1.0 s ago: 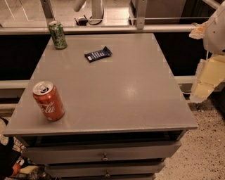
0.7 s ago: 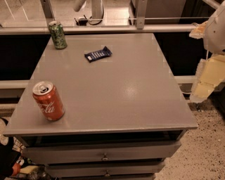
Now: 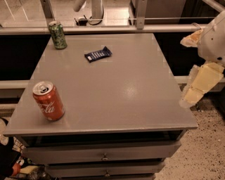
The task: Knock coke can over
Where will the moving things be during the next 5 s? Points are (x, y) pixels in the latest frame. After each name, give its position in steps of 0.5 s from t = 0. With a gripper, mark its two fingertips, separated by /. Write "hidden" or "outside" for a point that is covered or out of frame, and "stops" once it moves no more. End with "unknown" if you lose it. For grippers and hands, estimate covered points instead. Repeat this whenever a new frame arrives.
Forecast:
robot gripper: (183, 105)/(182, 42) (160, 109)/(160, 48) (133, 110)/(137, 53) (116, 109)/(125, 54) (114, 108)/(122, 53) (100, 112)/(109, 59) (82, 118)/(93, 66) (63, 122)/(76, 69) (52, 124)/(66, 71) (48, 123)/(61, 75) (44, 118)/(55, 81)

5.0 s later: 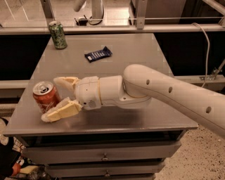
red coke can: (49, 101) (49, 101) (48, 101) (53, 98) (58, 95) (64, 91) (68, 89) (65, 96) (62, 102) (57, 105) (56, 106)
robot gripper: (44, 118)/(55, 81) (42, 108)/(50, 87) (41, 108)/(49, 88) (46, 105)/(53, 85) (51, 102)/(57, 82) (57, 97)/(63, 79) (60, 96)/(65, 79) (58, 104)/(62, 87) (55, 112)/(59, 94) (50, 117)/(55, 98) (50, 119)/(54, 100)

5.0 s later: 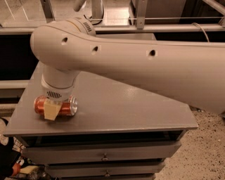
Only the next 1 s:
red coke can: (56, 106) (57, 103) (60, 93)
robot gripper: (50, 119)/(54, 100) (48, 122)/(55, 94) (45, 132)/(58, 77)

